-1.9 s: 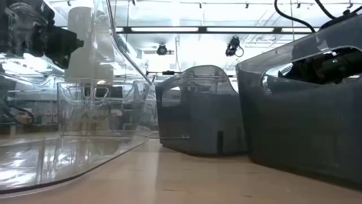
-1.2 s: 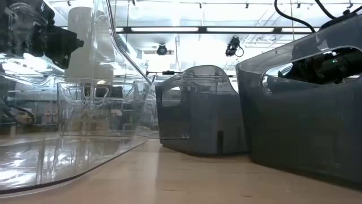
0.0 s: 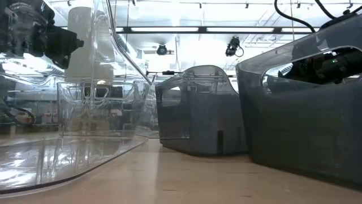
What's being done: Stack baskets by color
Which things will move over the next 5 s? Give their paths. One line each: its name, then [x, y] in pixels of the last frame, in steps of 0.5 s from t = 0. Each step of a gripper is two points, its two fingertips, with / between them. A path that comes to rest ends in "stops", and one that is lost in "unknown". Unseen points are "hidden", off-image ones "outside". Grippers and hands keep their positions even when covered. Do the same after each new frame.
robot's right gripper: [269, 86]/[269, 90] [269, 86]/[269, 90] [269, 86]/[269, 90] [269, 86]/[269, 90] [269, 86]/[269, 90] [269, 86]/[269, 90] [264, 72]/[265, 76] [262, 59]/[263, 64] [258, 44]/[257, 48] [253, 48]/[253, 52] [250, 13]/[250, 17]

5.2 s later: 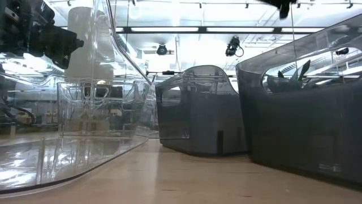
robot's right gripper: outside outside outside [255, 27]/[258, 29] [249, 64]/[252, 65] [253, 95]/[254, 95] [265, 92]/[263, 93] [266, 96]/[260, 96] [262, 115]/[254, 112] [260, 125]/[257, 123] [268, 123]/[267, 122]

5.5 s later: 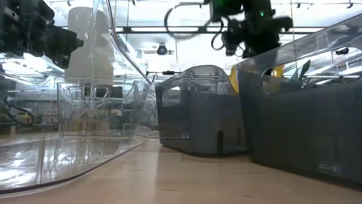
yellow slotted basket: [256, 81] [243, 84] [237, 100] [235, 105] hidden hidden hidden hidden hidden hidden hidden
robot's left gripper: [84, 42]/[77, 37] [84, 42]/[77, 37] [84, 42]/[77, 37] [84, 42]/[77, 37] [84, 42]/[77, 37] [84, 42]/[77, 37] [84, 42]/[77, 37] [84, 42]/[77, 37] [84, 42]/[77, 37] [84, 43]/[77, 37] [84, 32]/[78, 24]
robot's right gripper: [264, 78]/[264, 78] [236, 79]/[236, 79] [231, 95]/[231, 95] [228, 94]/[229, 94] [233, 99]/[234, 99] [241, 102]/[245, 102] [247, 106]/[250, 106] [245, 95]/[247, 95] [226, 79]/[226, 79] [214, 43]/[213, 45] [218, 42]/[218, 45]

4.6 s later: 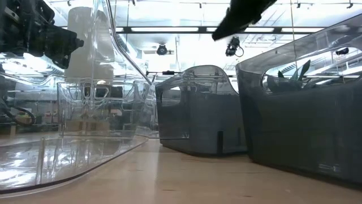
robot's left gripper: [84, 42]/[77, 37] [83, 33]/[77, 23] [54, 30]/[44, 16] [18, 42]/[2, 26] outside outside outside outside outside outside [41, 34]/[41, 34]
robot's right gripper: [212, 36]/[212, 38] [219, 38]/[218, 41] [218, 3]/[217, 8] [215, 3]/[215, 7] outside/[212, 2] [211, 0]/[211, 4] [212, 0]/[211, 4] [211, 1]/[211, 5] [211, 1]/[210, 5] [211, 1]/[210, 5] outside/[207, 4]

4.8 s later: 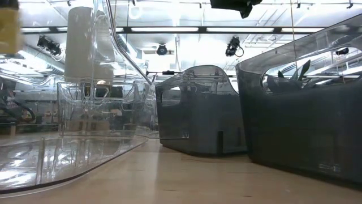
yellow slotted basket: [2, 32] [57, 39] [100, 38] [126, 37] [145, 40] [161, 43] [165, 44] [169, 45] [171, 45] [183, 48] [194, 50]
robot's left gripper: outside [74, 35]/[74, 35] [107, 42]/[107, 42] [130, 49]/[130, 49] [156, 40]/[156, 40] [158, 40]/[158, 40] [162, 38]/[162, 38] [164, 36]/[165, 36] [165, 36]/[165, 35] [161, 38]/[166, 35] [141, 42]/[145, 41]
robot's right gripper: [211, 1]/[211, 5] [196, 13]/[197, 15] [181, 13]/[182, 15] [173, 5]/[178, 8] [180, 13]/[186, 14] [183, 18]/[189, 19] [186, 24]/[191, 24] [191, 28]/[192, 27] [192, 28]/[192, 28] [194, 31]/[194, 31] [210, 28]/[210, 28]

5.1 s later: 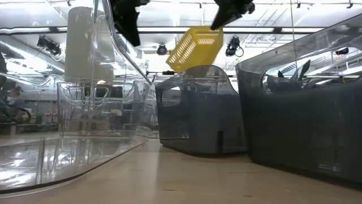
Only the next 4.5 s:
yellow slotted basket: [196, 50] [219, 64] [239, 80] hidden hidden hidden hidden hidden hidden hidden
robot's left gripper: [133, 43]/[137, 43] [111, 44]/[114, 41] [101, 39]/[102, 35] [96, 26]/[95, 17] [95, 22]/[93, 12] [95, 21]/[93, 12] [96, 21]/[94, 12] [106, 1]/outside outside [110, 1]/outside
robot's right gripper: [214, 29]/[214, 29] [230, 42]/[230, 42] [241, 59]/[241, 58] [244, 80]/[244, 79] [253, 88]/[253, 88] [263, 91]/[267, 92] [269, 92]/[273, 92] [266, 89]/[270, 91] [267, 89]/[270, 91] [260, 91]/[263, 93]

